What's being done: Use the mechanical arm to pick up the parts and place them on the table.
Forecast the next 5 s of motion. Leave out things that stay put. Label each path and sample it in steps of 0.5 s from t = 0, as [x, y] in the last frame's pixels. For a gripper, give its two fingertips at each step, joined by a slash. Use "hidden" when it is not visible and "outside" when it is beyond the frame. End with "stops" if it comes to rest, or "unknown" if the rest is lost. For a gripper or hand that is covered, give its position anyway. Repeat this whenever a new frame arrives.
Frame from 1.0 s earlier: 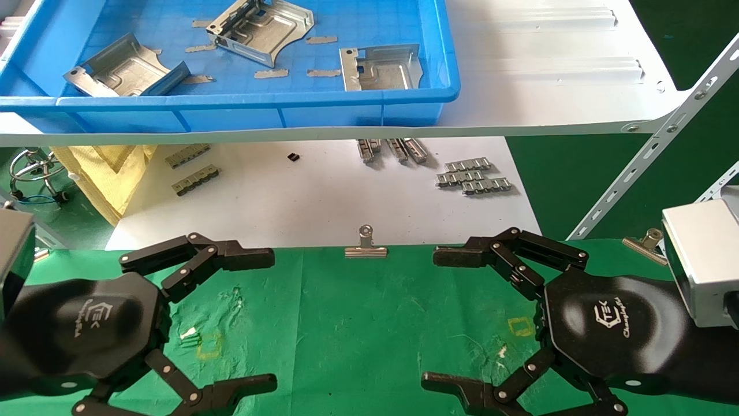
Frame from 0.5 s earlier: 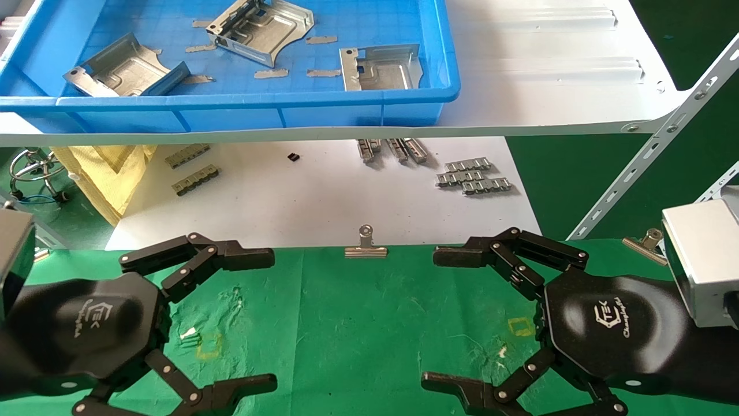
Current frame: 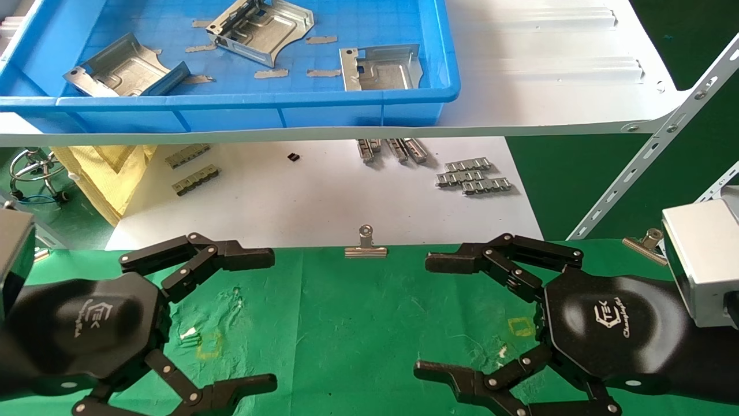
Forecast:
silver sheet-metal bracket: [261, 30] [261, 30] [261, 30] [261, 30] [261, 30] [263, 26] [267, 16] [279, 4] [265, 83] [217, 259] [192, 338]
robot's left gripper: [273, 367]/[270, 264] [279, 247]/[265, 164] [294, 17]/outside [267, 3]/outside [250, 7]/outside [247, 5]/outside outside outside [258, 25]/[254, 14] [222, 219]/[221, 209] [207, 300]/[208, 292]
robot's right gripper: [425, 374]/[428, 265] [414, 349]/[417, 282] [409, 324]/[410, 303] [409, 316]/[409, 310] [409, 316]/[409, 310] [409, 316]/[409, 310] [409, 324]/[410, 303] [414, 348]/[417, 283] [426, 375]/[429, 265] [431, 384]/[434, 259] [432, 384]/[434, 259]

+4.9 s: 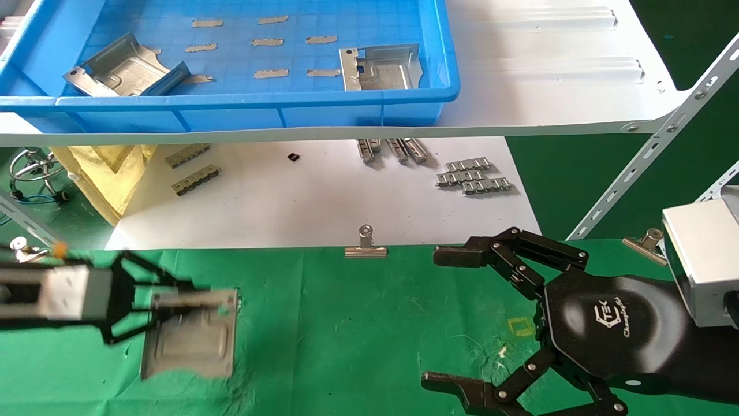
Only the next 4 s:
silver sheet-metal bracket: [191, 335] [199, 348] stops
robot's left gripper: [207, 292]/[208, 284] [213, 307]/[215, 298] [215, 277]/[212, 256] [213, 275]/[200, 239] [224, 278]/[209, 229] [241, 279]/[227, 223] [255, 294]/[244, 226] [268, 339]/[263, 248] [274, 379]/[273, 270]

